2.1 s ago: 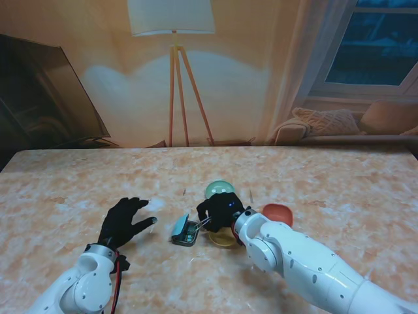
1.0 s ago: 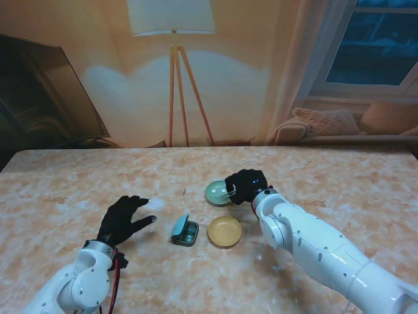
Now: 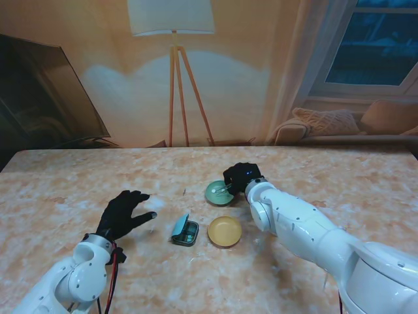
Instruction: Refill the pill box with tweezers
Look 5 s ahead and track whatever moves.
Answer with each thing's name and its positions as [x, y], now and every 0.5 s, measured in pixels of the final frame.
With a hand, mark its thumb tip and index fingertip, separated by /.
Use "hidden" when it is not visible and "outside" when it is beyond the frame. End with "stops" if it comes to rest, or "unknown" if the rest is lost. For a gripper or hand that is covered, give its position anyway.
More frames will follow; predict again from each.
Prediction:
metal tweezers: [230, 186] [227, 184] [227, 184] [227, 184] [227, 185] [228, 186] [225, 196] [214, 207] [209, 217] stops
round white pill: [214, 191] [214, 191] [214, 191] [214, 191] [213, 192] [214, 193] [210, 203] [197, 213] [192, 223] [193, 226] [191, 228]
right robot hand: [231, 190]/[227, 183] [228, 188]/[225, 181] [227, 188]/[224, 182] [227, 188]/[224, 182] [227, 190]/[225, 182] [228, 191]/[226, 183] [226, 200]/[223, 193] [214, 211]/[212, 204] [208, 221]/[206, 213] stops

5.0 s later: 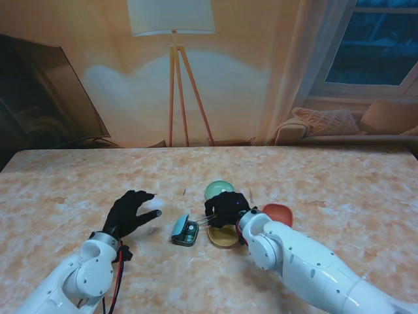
metal tweezers: [211, 217] [214, 211] [228, 196] [239, 189] [240, 186] [238, 185] [237, 185] [236, 185] [236, 185] [233, 183] [233, 190]
round white pill: [223, 191] hidden [223, 191] [223, 191] [223, 191] [223, 191] [223, 191] [223, 191] [223, 190] [217, 188] [216, 196]
right robot hand: [210, 222]/[208, 214] [214, 215]/[212, 207] [229, 201]/[227, 193] [239, 194]/[237, 186] [241, 190]/[239, 183] [240, 189]/[238, 182] [238, 189]/[237, 182] [237, 189]/[235, 182] [237, 188]/[235, 182] [234, 188]/[232, 180] [233, 194]/[231, 186]

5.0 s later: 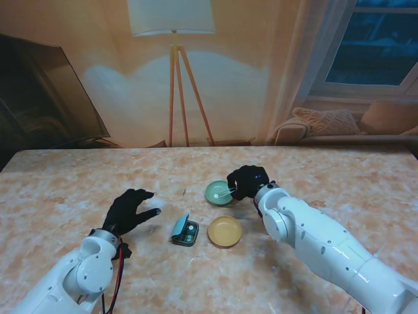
metal tweezers: [233, 190] [223, 203] [215, 215] [210, 217] [211, 214] [213, 210] [228, 205] [254, 200] [275, 205] [283, 213] [284, 214]
round white pill: [216, 196] [207, 208] [199, 221] [193, 224] [193, 227] [193, 230] stops
right robot hand: [233, 194]/[231, 186] [225, 207]/[223, 200] [216, 219]/[215, 212] [210, 222]/[209, 214] [213, 218]/[211, 210] [215, 214]/[214, 206] [231, 208]/[230, 200] [258, 204]/[258, 196] [278, 208]/[278, 200] [286, 215]/[286, 207] [285, 215]/[284, 207]

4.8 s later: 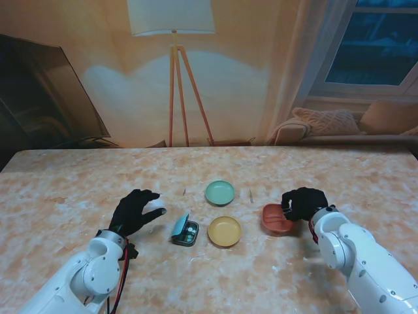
left robot hand: [165, 211]/[159, 195] [165, 212]/[159, 196] [167, 221]/[161, 198] [169, 230]/[165, 202] [174, 237]/[172, 208] [176, 239]/[176, 210] [177, 239]/[179, 210] [177, 239]/[180, 211] stops
right robot hand: [286, 216]/[285, 208] [283, 215]/[283, 205] [269, 208]/[271, 190] [256, 204]/[258, 180] [249, 202]/[251, 177] [244, 200]/[246, 175] [239, 199]/[241, 174] [230, 200]/[232, 177] [210, 202]/[212, 188] [195, 210]/[196, 202] [183, 221]/[183, 214]

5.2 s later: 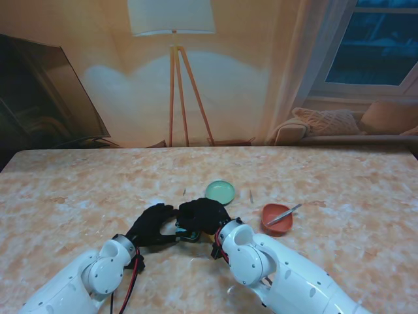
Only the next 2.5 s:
left robot hand: [179, 238]/[181, 213] [180, 237]/[183, 212] [180, 237]/[183, 211] [177, 233]/[176, 209] [166, 221]/[164, 193] [163, 215]/[158, 184]
right robot hand: [179, 224]/[178, 218] [187, 228]/[187, 223] [187, 228]/[189, 223] [198, 213]/[200, 200] [223, 201]/[227, 176] [249, 205]/[254, 177]

